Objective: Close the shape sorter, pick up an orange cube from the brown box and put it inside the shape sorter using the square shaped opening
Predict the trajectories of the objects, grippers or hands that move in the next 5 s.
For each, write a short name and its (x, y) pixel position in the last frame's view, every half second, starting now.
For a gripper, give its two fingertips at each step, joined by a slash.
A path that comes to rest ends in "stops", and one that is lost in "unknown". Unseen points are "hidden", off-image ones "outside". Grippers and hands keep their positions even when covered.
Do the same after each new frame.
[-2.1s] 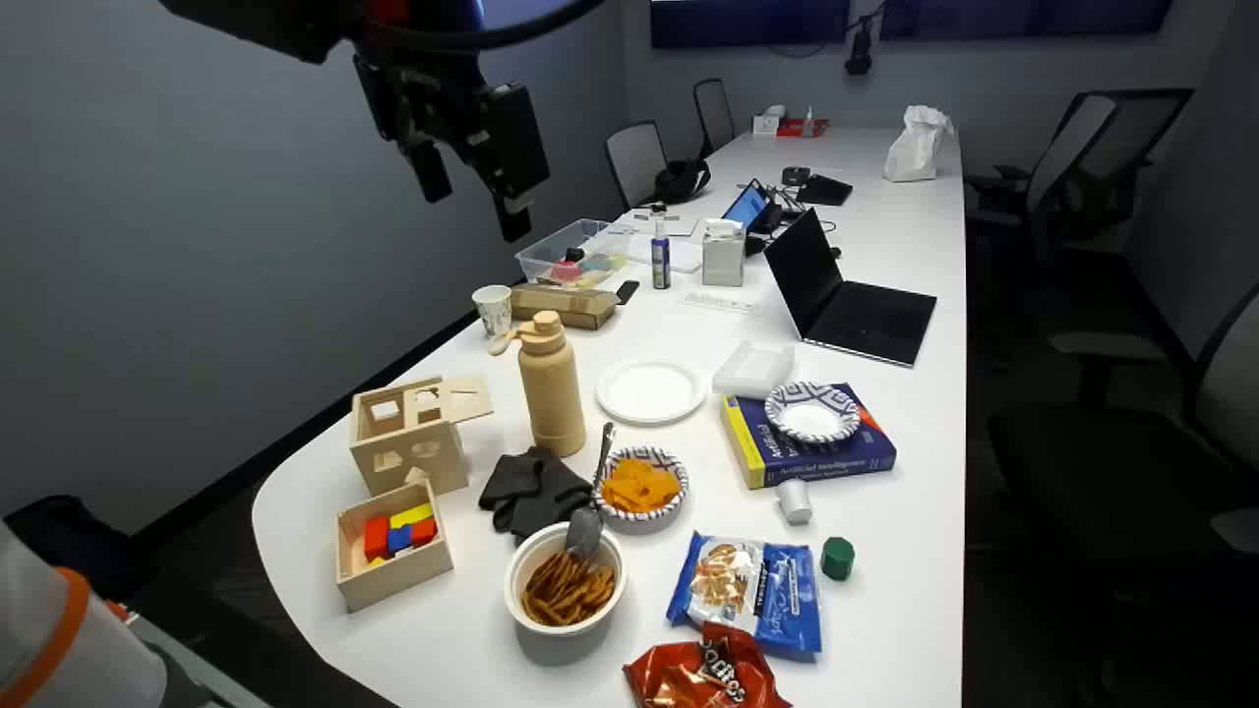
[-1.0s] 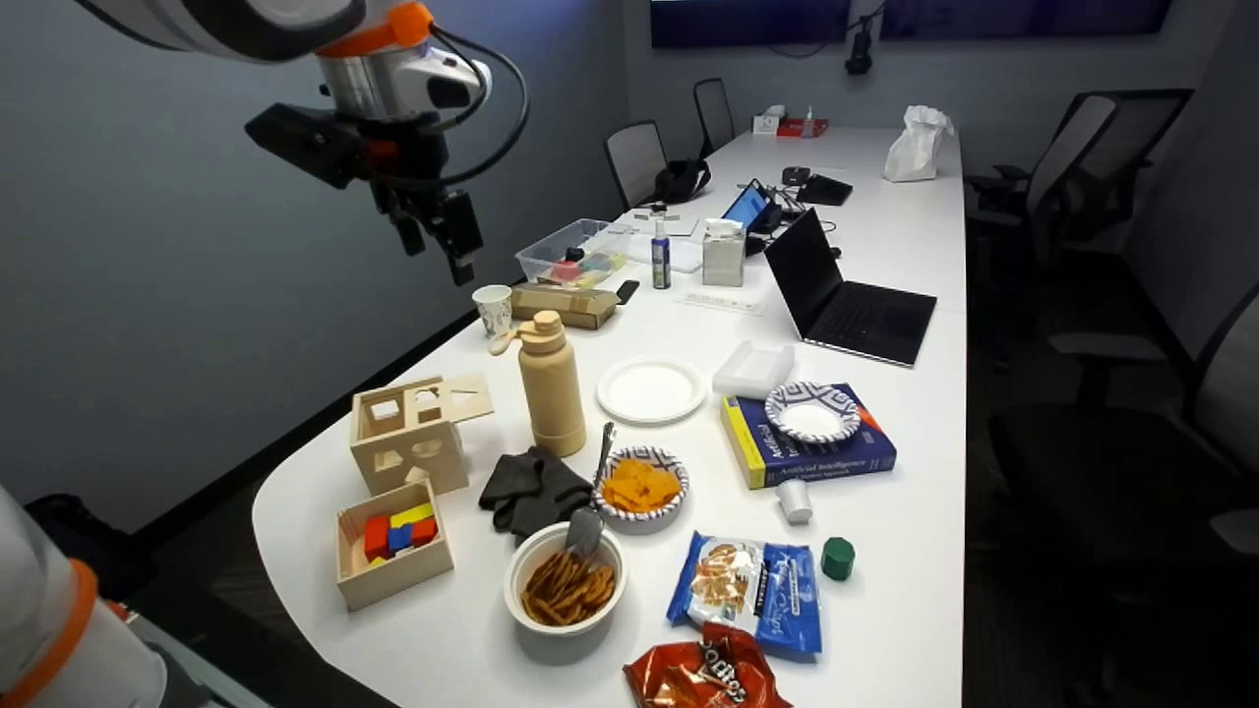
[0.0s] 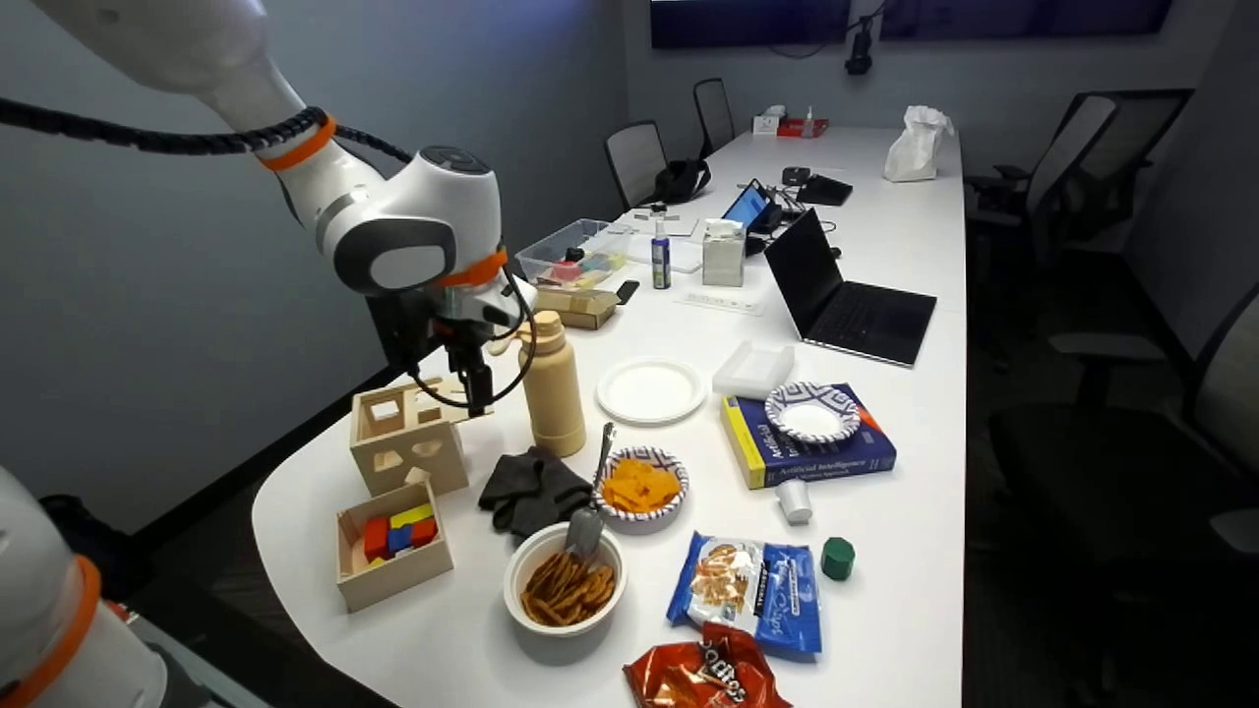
gripper: (477, 414)/(458, 373) (490, 429)/(475, 387) (502, 439)/(487, 399) (511, 439)/(496, 400) (509, 425)/(493, 387) (512, 432)/(495, 394) (514, 427)/(495, 392) (521, 416)/(499, 384) stops

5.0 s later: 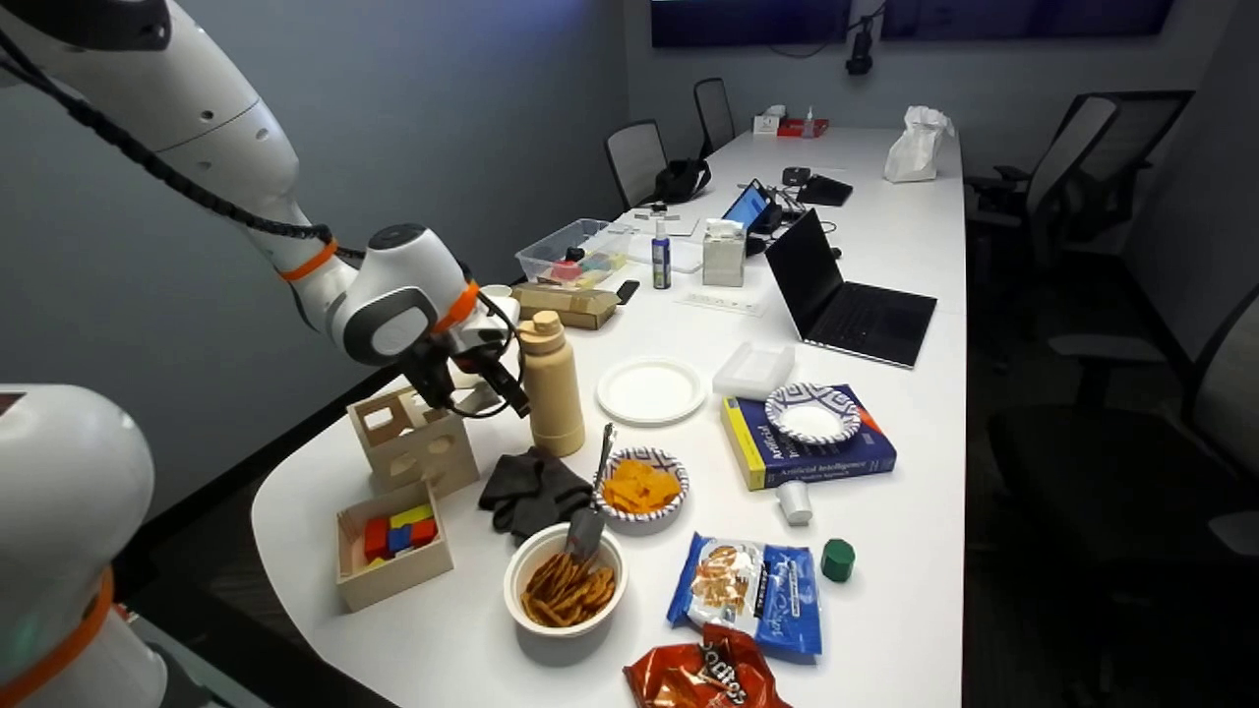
wooden sliding lid with cutouts: (447, 399) (432, 405) (415, 411) (404, 415) stops
gripper: (524, 412)/(498, 388) (510, 423)/(484, 400) (487, 421)/(459, 399) (463, 425)/(435, 401) (459, 417)/(432, 393) (451, 427)/(427, 399) (427, 466)/(416, 426) (407, 499)/(405, 453) (390, 519)/(396, 471) (399, 538)/(404, 490) (417, 540)/(420, 493)

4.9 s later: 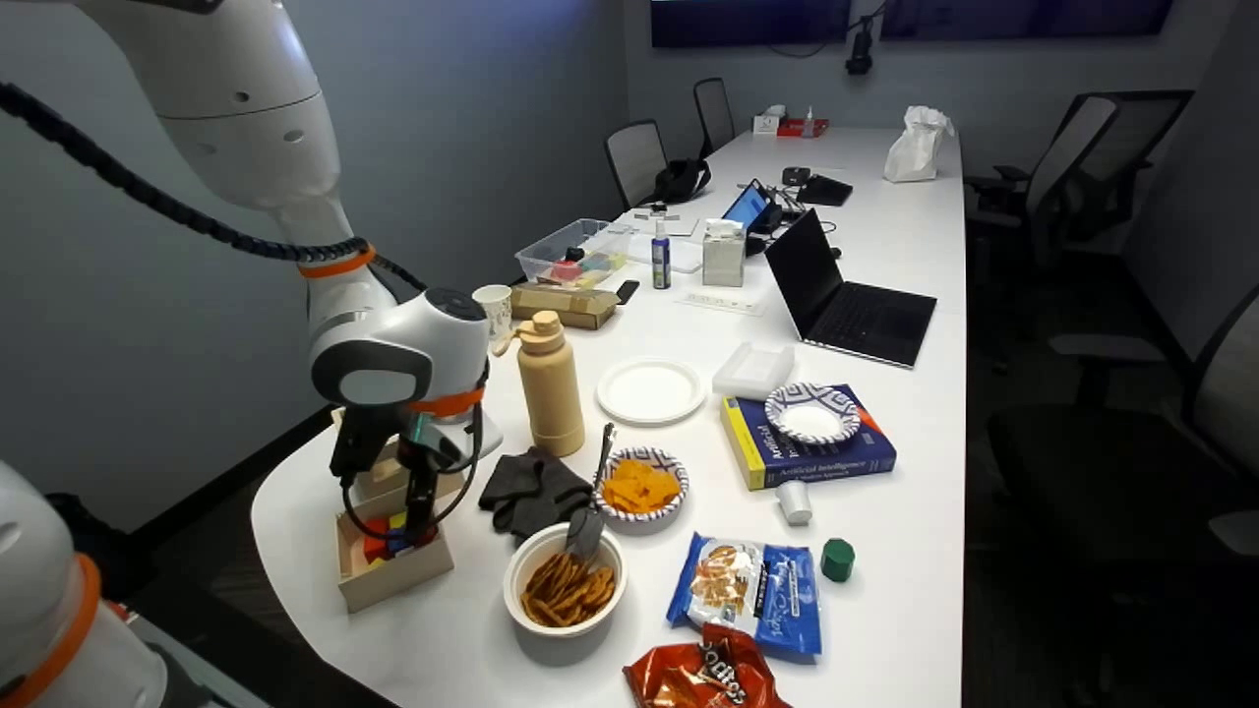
gripper: (413, 539)/(417, 492) (421, 541)/(423, 494) (423, 540)/(423, 492) (431, 537)/(423, 488) (436, 541)/(419, 493) (438, 542)/(419, 502) (439, 543)/(422, 509) (439, 540)/(430, 522) (435, 538)/(425, 521) (424, 509)/(412, 494) (423, 506)/(397, 476)

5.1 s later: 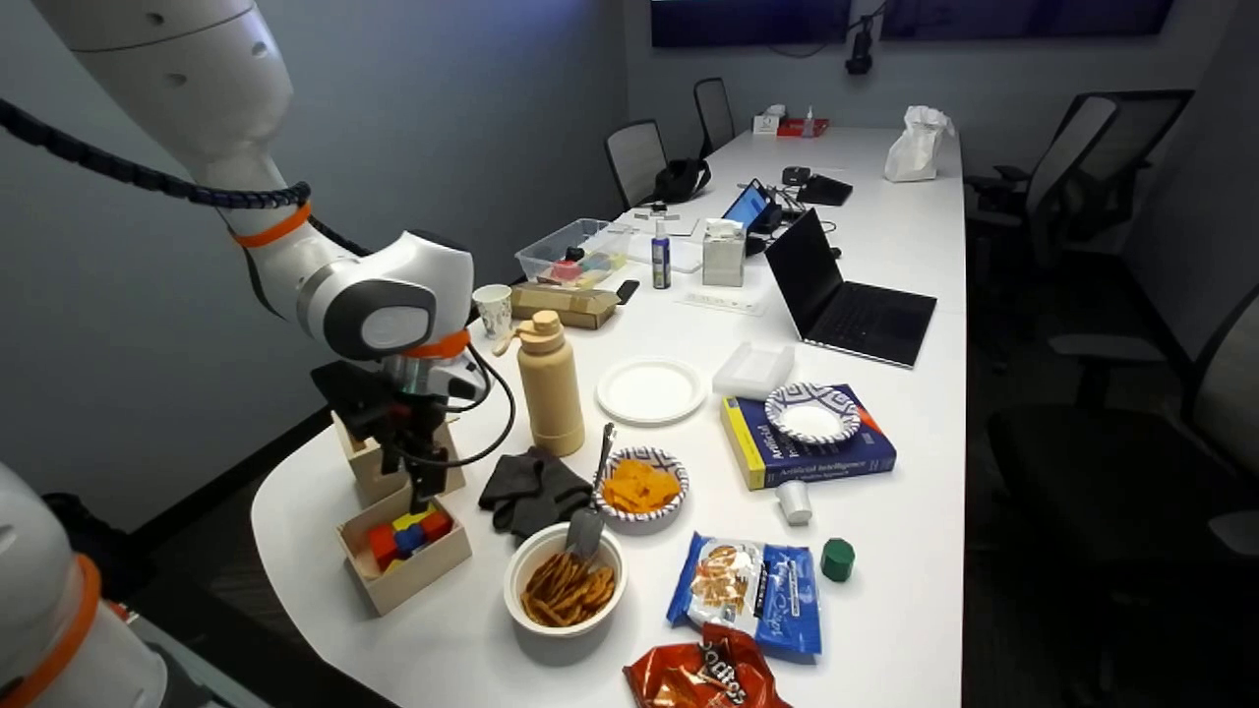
orange cube: (437, 525) (437, 525) (437, 525) (436, 525) (435, 525) (435, 525) (434, 525) (431, 521) (435, 517) (434, 499) (415, 469)
gripper: (419, 510)/(391, 475) (411, 521)/(387, 481) (425, 532)/(402, 492) (437, 530)/(415, 490) (439, 532)/(417, 493) (440, 537)/(419, 497) (436, 540)/(417, 505) (430, 532)/(423, 517) (431, 530)/(424, 515) (434, 515)/(426, 500) (416, 484)/(408, 471)

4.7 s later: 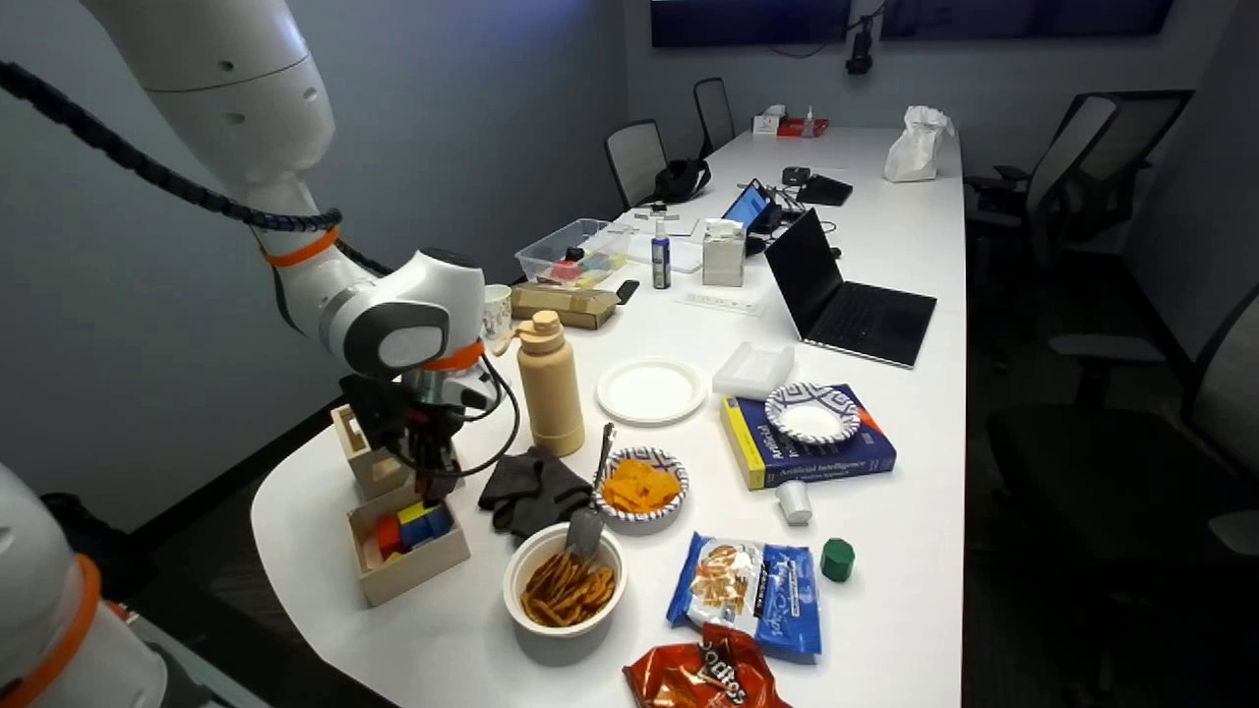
orange cube: (433, 490) (405, 458) (368, 421) (376, 417) (388, 425) stops
gripper: (432, 506)/(423, 492) (403, 469)/(395, 457) (368, 433)/(363, 422) (376, 429)/(371, 417) (388, 432)/(382, 422) stops

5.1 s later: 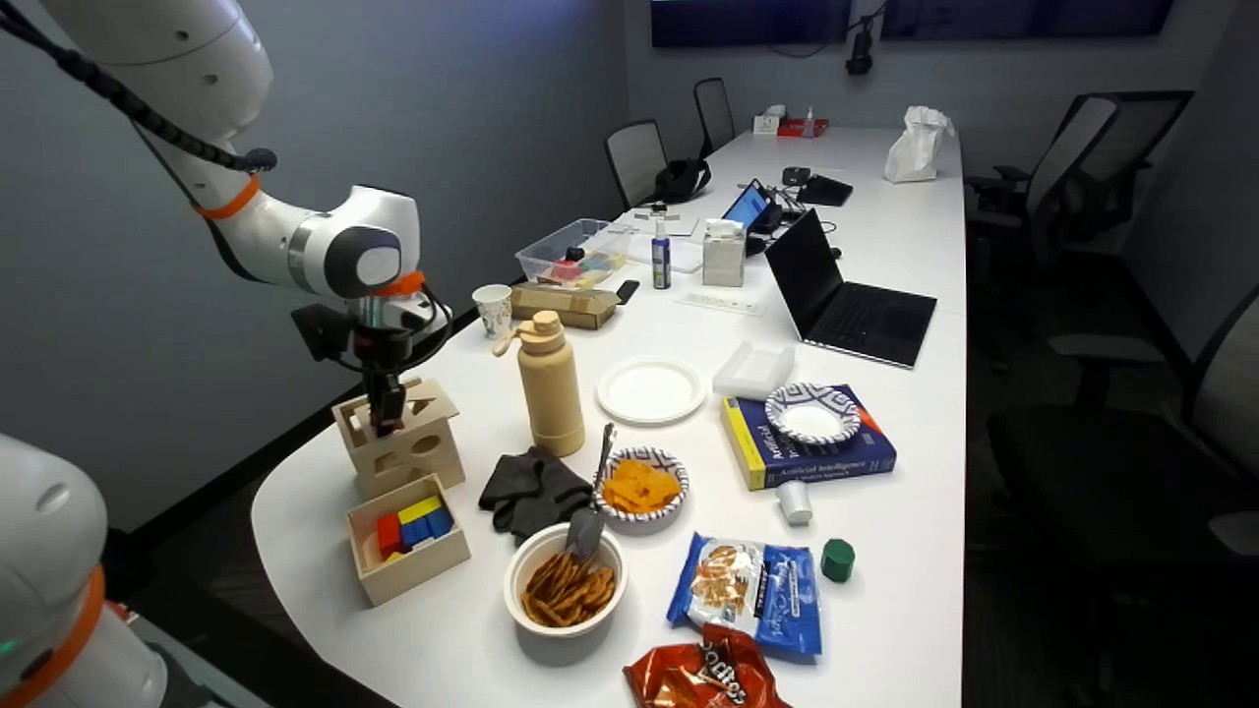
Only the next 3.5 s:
gripper: (387, 435)/(380, 426) (387, 435)/(381, 426) (389, 435)/(381, 426) (387, 439)/(379, 431) (387, 440)/(378, 431) (389, 449)/(369, 429) (391, 449)/(369, 427) (390, 422)/(364, 400)

